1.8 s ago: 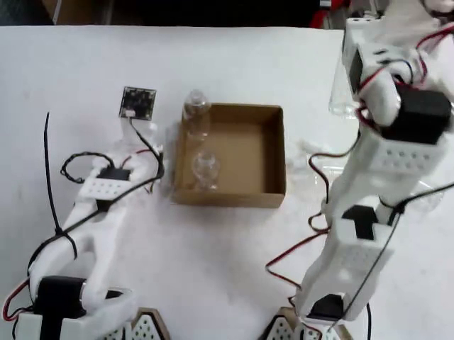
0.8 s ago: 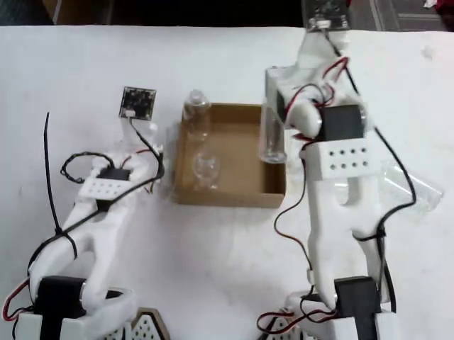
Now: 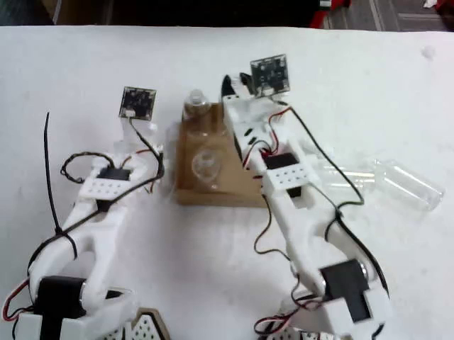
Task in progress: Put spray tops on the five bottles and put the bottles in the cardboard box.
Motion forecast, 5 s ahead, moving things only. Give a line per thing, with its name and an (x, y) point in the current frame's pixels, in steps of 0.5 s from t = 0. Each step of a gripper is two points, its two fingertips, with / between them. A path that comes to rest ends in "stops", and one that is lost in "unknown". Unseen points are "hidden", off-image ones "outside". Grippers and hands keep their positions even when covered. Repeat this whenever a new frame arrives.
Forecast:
right gripper: (227, 75)/(242, 73) (226, 76)/(241, 74) (228, 82)/(242, 80) (228, 84)/(242, 81) (228, 86)/(246, 82) (224, 94)/(250, 87) (226, 99)/(255, 92) (222, 92)/(261, 85) (242, 85)/(286, 86) (268, 101)/(307, 102) (286, 133)/(318, 121)

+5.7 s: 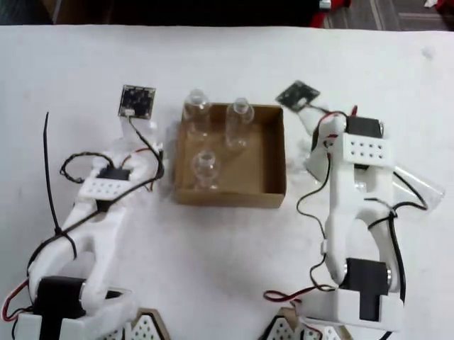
clear plastic bottle: (342, 176) (342, 176) (342, 176) (342, 176) hidden hidden hidden (278, 125) (262, 122) (267, 123) (268, 122)
right gripper: (312, 177)/(333, 147) (306, 183)/(321, 156) (308, 182)/(317, 161) (311, 181)/(313, 164) (311, 169)/(316, 155) (311, 157)/(319, 145) (289, 96)/(304, 96) (281, 83)/(296, 86) (253, 89)/(270, 87) (262, 90)/(278, 90) (265, 89)/(280, 89)

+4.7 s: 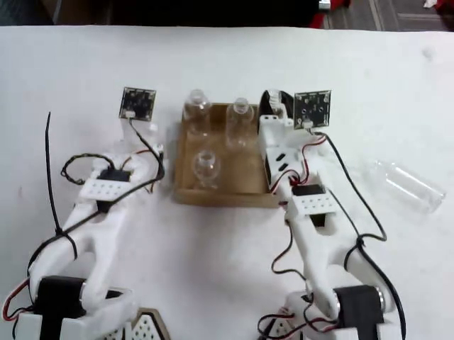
right gripper: (266, 90)/(281, 91) (264, 89)/(279, 89) (261, 89)/(277, 89) (261, 91)/(278, 91) (258, 93)/(275, 91) (277, 83)/(302, 83) (313, 94)/(342, 94) (374, 137)/(403, 131) (376, 176)/(397, 152) (375, 178)/(393, 155) (377, 178)/(390, 159)

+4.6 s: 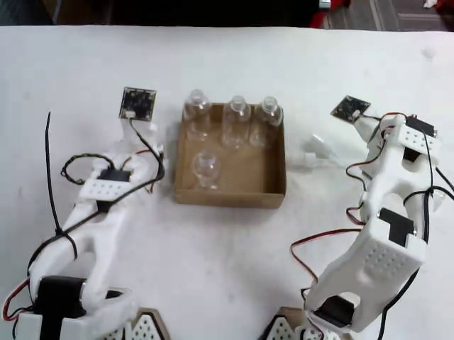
clear plastic bottle: (410, 186) (413, 188) (416, 191) (419, 191) (421, 191) (419, 192) (419, 192) (419, 192) (419, 192) (420, 192) (423, 191)
right gripper: (375, 178)/(392, 156) (377, 178)/(390, 160) (379, 177)/(388, 163) (383, 177)/(392, 164) (386, 177)/(395, 164) (384, 178)/(394, 164) (384, 178)/(394, 164) (384, 178)/(394, 164) (384, 178)/(394, 164) (385, 178)/(394, 164) (389, 171)/(399, 158)

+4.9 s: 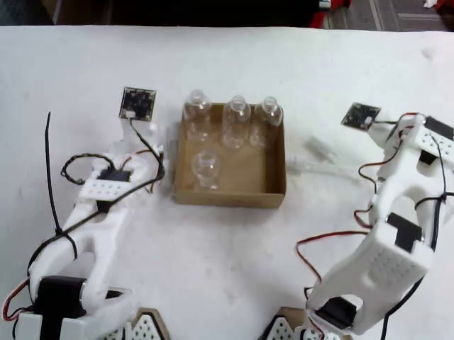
clear plastic bottle: (423, 191) hidden hidden (270, 151) (268, 155) (265, 163) (265, 167) (268, 172) stops
right gripper: (388, 176)/(397, 163) (393, 152)/(404, 141) (345, 116)/(359, 111) (281, 110)/(298, 108) (259, 125)/(276, 123) (256, 137)/(273, 135) (257, 144)/(274, 141) (258, 143)/(280, 138) (262, 148)/(296, 141) (276, 147)/(318, 133) (321, 152)/(339, 148)

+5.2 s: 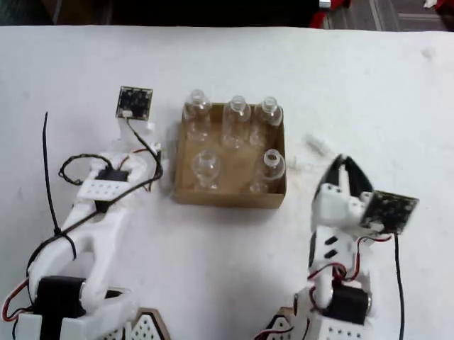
white spray top with tube: (122, 204) (122, 204) (122, 204) (122, 204) (122, 204) (122, 204) (122, 204) (122, 204) (122, 204) (121, 204) (109, 196)
left gripper: (140, 159)/(150, 160) (138, 158)/(149, 160) (140, 157)/(154, 159) (150, 153)/(165, 156) (150, 152)/(165, 154) (141, 152)/(155, 155) (131, 153)/(145, 156) (99, 152)/(113, 155) (99, 201)/(116, 207) (108, 217)/(124, 222) (103, 206)/(116, 209)
right gripper: (341, 154)/(348, 156) (353, 146)/(360, 148) (353, 147)/(360, 149) (353, 147)/(360, 149) (339, 145)/(347, 147) stops

